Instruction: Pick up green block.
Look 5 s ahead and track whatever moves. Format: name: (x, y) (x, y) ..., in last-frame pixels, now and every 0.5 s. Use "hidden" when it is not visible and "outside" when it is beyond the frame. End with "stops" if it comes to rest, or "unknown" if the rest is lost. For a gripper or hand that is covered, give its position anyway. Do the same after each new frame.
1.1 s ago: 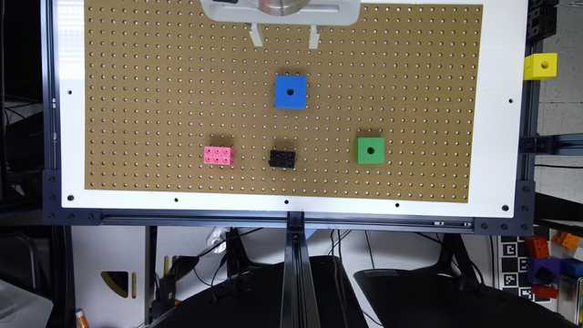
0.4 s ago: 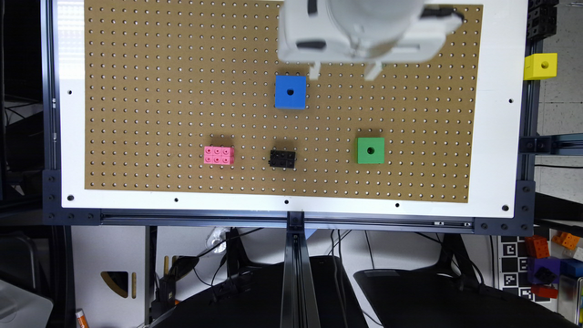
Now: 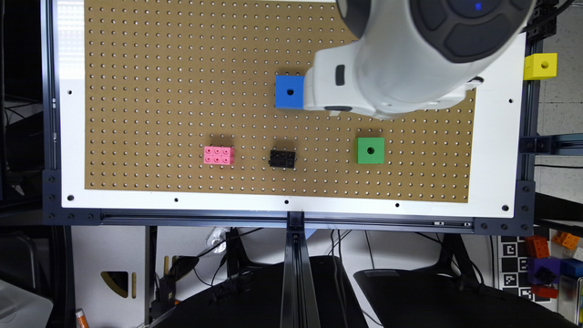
gripper: (360, 110) (374, 113) (390, 129) (381, 133) (379, 145) (381, 154) (374, 153) (369, 151) stops

